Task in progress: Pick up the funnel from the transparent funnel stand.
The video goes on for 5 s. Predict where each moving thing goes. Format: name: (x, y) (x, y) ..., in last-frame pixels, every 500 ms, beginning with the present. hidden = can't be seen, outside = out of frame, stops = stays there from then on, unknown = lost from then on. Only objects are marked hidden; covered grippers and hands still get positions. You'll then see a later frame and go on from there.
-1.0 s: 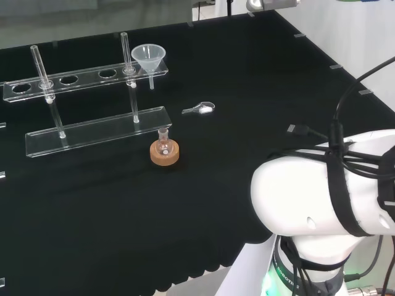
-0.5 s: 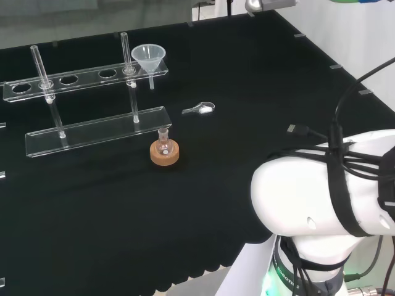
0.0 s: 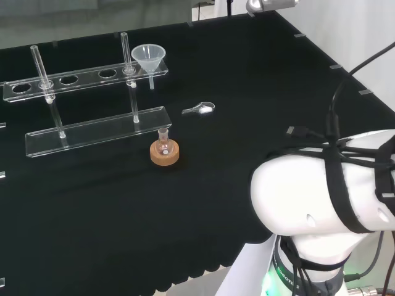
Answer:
robot's hand: outside outside outside outside (150, 5) (136, 8) (138, 31) (138, 42) (138, 50) (140, 55) (143, 53)

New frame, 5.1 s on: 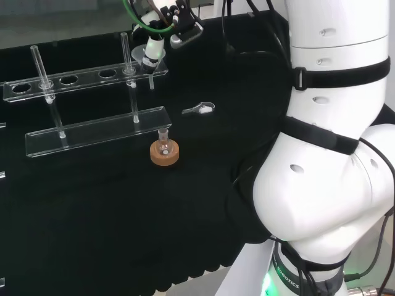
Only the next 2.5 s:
translucent plastic funnel: (149, 60) (149, 60) (149, 60) (149, 61) (149, 59) (146, 38)
robot's hand: (143, 53) (145, 52) (145, 55) (146, 57) (154, 62) (152, 37)

